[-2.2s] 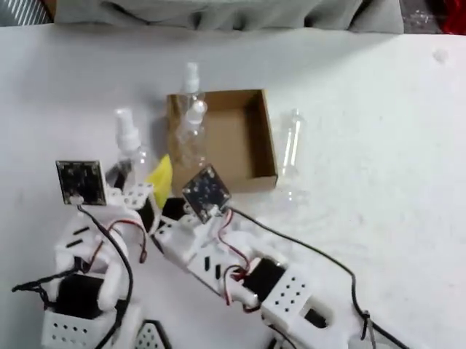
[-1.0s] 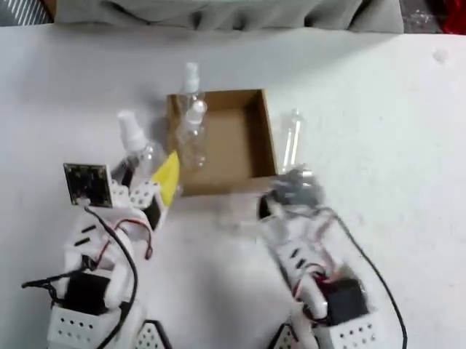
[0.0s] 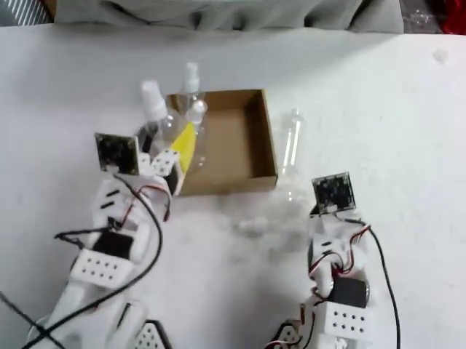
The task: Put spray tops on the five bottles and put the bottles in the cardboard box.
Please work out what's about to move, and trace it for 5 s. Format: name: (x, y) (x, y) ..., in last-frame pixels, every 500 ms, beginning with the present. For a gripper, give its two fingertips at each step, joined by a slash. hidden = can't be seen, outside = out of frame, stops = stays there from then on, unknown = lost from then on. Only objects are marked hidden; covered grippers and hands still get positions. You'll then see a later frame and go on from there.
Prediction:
clear bottle with spray top: (165, 129) (168, 137) (171, 144) (173, 146) (175, 148) (175, 149) (178, 152) (184, 157) stops
white spray top: (261, 225) (261, 225) (261, 226) (261, 228) (261, 230) (260, 233) stops
left gripper: (148, 125)/(191, 121) (155, 132)/(196, 130) (160, 139)/(199, 137) (161, 141)/(200, 141) (162, 144)/(200, 145) (162, 146)/(200, 149) (162, 148)/(206, 153) (164, 148)/(213, 157) (165, 148)/(218, 161) (159, 151)/(216, 165) (153, 166)/(210, 180)

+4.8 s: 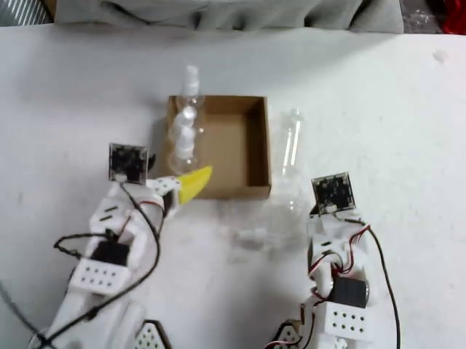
left gripper: (154, 154)/(212, 167) (149, 183)/(204, 197) (139, 204)/(179, 214) (137, 209)/(148, 213) stops
right gripper: (315, 207)/(322, 204) (315, 207)/(322, 204) (316, 207)/(323, 204) (324, 205)/(331, 202) (325, 205)/(333, 203) (306, 207)/(316, 206) (291, 206)/(304, 211) (282, 201)/(301, 213) (283, 200)/(301, 217) (307, 199)/(323, 219) (300, 199)/(320, 221)

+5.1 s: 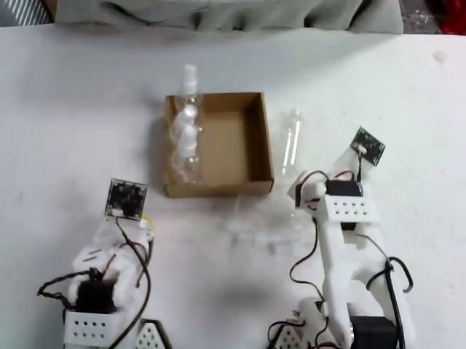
clear uncapped bottle: (267, 216) (267, 216) (267, 216) (267, 216) (267, 218) (274, 212) (284, 203) (334, 201) (372, 206) (384, 204) (384, 208)
white spray top: (259, 238) (259, 238) (259, 238) (259, 238) (259, 240) (258, 242) (257, 245) (257, 247) stops
right gripper: (299, 199)/(320, 222) (309, 211)/(336, 211) (308, 222)/(322, 208) (307, 233)/(308, 206) (304, 229)/(304, 212) (310, 223)/(310, 210) (323, 214)/(323, 202) (377, 215)/(379, 204) (412, 222)/(416, 212) (425, 226)/(436, 214) (436, 233)/(455, 228)

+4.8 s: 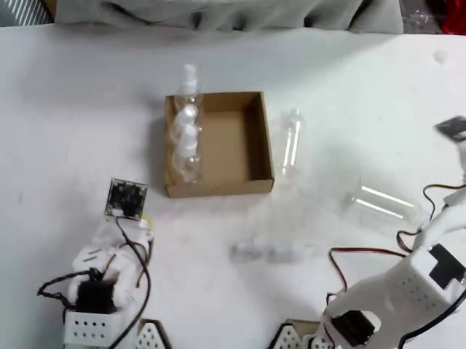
clear uncapped bottle: (384, 208) (384, 208) (384, 208) (382, 201) (379, 189) (372, 177) (352, 166) (332, 154) (328, 152) stops
right gripper: (432, 231)/(453, 219) (440, 236)/(459, 242) (432, 227)/(450, 240) (420, 204)/(439, 218) (413, 178)/(431, 193) (402, 153)/(420, 169) (379, 132)/(399, 148) (355, 110)/(378, 127) (347, 116)/(373, 129) (334, 128)/(361, 138) (326, 135)/(353, 141)

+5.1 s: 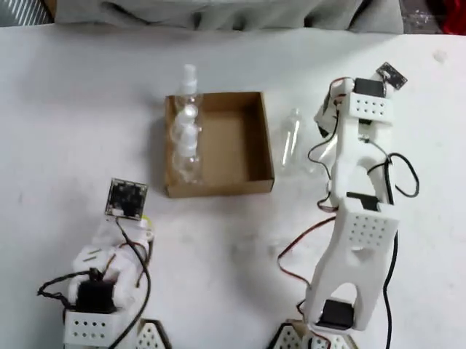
clear uncapped bottle: (326, 151) (336, 144) (345, 151) (352, 160) (353, 177) stops
white spray top: (257, 249) (257, 249) (257, 249) (257, 249) (257, 249) (257, 249) (257, 249) (257, 249) (253, 232) (227, 226) (183, 224)
left gripper: (137, 209)/(146, 214) (137, 209)/(146, 214) (137, 209)/(146, 214) (137, 209)/(146, 214) (137, 209)/(146, 214) (137, 209)/(146, 214) (137, 209)/(146, 214) (137, 209)/(146, 214) (128, 208)/(137, 212) (86, 199)/(93, 197) (74, 197)/(80, 194)
right gripper: (325, 136)/(352, 141) (332, 137)/(358, 141) (330, 153)/(356, 144) (326, 167)/(354, 148) (319, 190)/(343, 168) (307, 260)/(309, 226) (296, 268)/(295, 241) (294, 260)/(294, 244) (287, 254)/(290, 244) (252, 260)/(257, 252) (199, 258)/(206, 250)

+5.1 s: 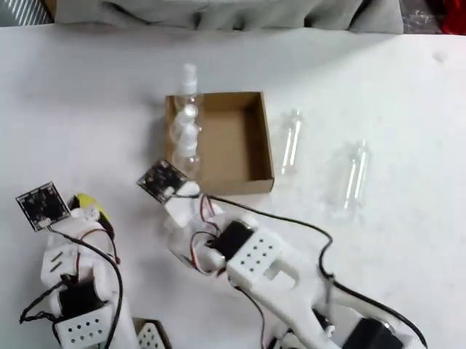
white spray top: (173, 224) (170, 222) (167, 220) (165, 217) (165, 217) (165, 217) (165, 217) (165, 217) hidden hidden hidden
white spray top: hidden hidden hidden (160, 244) (154, 243) (151, 242) (151, 242) (151, 242) (151, 242) (150, 244) (146, 251)
left gripper: (73, 197)/(79, 193) (84, 199)/(91, 196) (96, 201)/(103, 198) (108, 203)/(115, 201) (119, 204)/(126, 202) (122, 202)/(130, 201) (128, 201)/(140, 201) (140, 211)/(170, 214) (144, 215)/(181, 214) (148, 221)/(180, 213) (150, 220)/(169, 214)
right gripper: (188, 257)/(194, 249) (204, 251)/(213, 243) (220, 246)/(231, 236) (237, 241)/(249, 230) (306, 240)/(320, 235) (335, 233)/(350, 232) stops

